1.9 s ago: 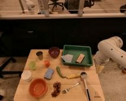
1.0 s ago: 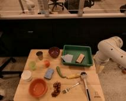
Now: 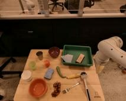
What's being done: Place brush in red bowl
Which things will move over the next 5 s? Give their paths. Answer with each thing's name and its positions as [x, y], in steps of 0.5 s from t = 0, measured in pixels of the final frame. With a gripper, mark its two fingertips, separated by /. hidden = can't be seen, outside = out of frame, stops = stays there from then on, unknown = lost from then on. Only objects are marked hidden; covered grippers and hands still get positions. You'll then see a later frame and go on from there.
robot's right gripper: [97, 73]/[93, 59] [95, 74]/[93, 60] [90, 76]/[92, 62] [88, 77]/[92, 64] [87, 77]/[92, 64] [85, 80]/[91, 69] [84, 83]/[93, 74] [82, 84]/[92, 77] [82, 84]/[93, 79] [82, 85]/[94, 82] [82, 85]/[94, 82]

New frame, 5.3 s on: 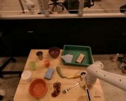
white dish brush with black bristles: [86, 86] [86, 86] [86, 86] [88, 86] [89, 86] [91, 85] [92, 83] [91, 81] [89, 78] [84, 77] [80, 76]
robot's right gripper: [81, 86]/[93, 82] [82, 86]/[91, 83] [85, 84]/[87, 83] [86, 84]/[87, 84] [88, 84]/[88, 84] [91, 83]/[92, 83] [91, 81]/[92, 81] [89, 79]/[89, 78] [87, 77]/[87, 77] [81, 76]/[82, 76] [78, 76]/[78, 75]

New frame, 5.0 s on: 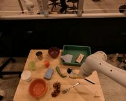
white dish brush with black bristles: [80, 76] [79, 76] [77, 76] [67, 76] [61, 78] [59, 78] [59, 79] [53, 81] [46, 83] [41, 86] [37, 87]
robot's right gripper: [78, 76]/[78, 75] [78, 76]/[79, 75] [77, 76]/[77, 75] [66, 76]/[66, 75] [59, 78]/[59, 77] [58, 79]/[58, 78] [58, 79]/[58, 78] [51, 81]/[51, 80] [45, 84]/[45, 83] [40, 86]/[39, 85] [36, 88]/[36, 87]

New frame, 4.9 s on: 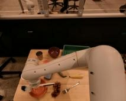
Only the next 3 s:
white dish brush with black bristles: [37, 86] [35, 87] [35, 87] [35, 87] [35, 87] [34, 88] [33, 88]
robot's right gripper: [36, 88]/[36, 87] [34, 88]/[34, 87] [34, 89]/[34, 88] [34, 89]/[34, 87] [35, 94]/[34, 83] [35, 96]/[34, 81] [35, 96]/[34, 81]

